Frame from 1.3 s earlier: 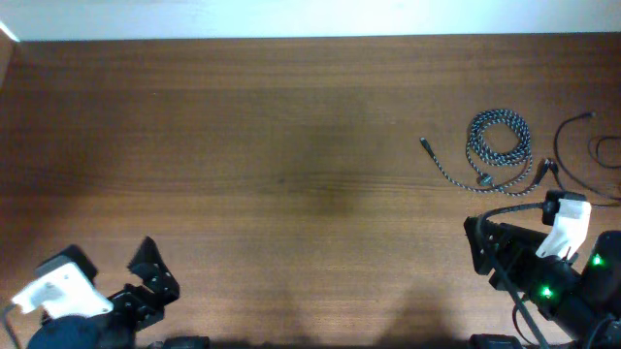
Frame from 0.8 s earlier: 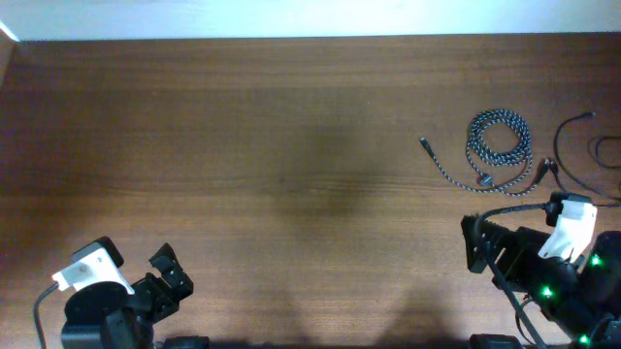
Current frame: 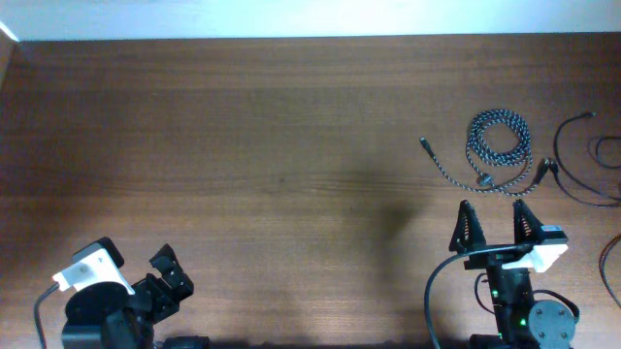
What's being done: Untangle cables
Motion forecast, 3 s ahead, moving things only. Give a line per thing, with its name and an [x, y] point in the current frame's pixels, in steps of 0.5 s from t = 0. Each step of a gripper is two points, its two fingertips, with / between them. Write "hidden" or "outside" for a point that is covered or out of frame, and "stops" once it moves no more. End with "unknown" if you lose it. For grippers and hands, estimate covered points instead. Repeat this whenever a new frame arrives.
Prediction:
robot's left gripper: [115, 279]/[170, 248] [115, 279]/[170, 248] [126, 284]/[180, 256] [153, 224]/[200, 209] [174, 211]/[227, 214] stops
robot's right gripper: [465, 202]/[515, 201] [460, 207]/[507, 213] stops

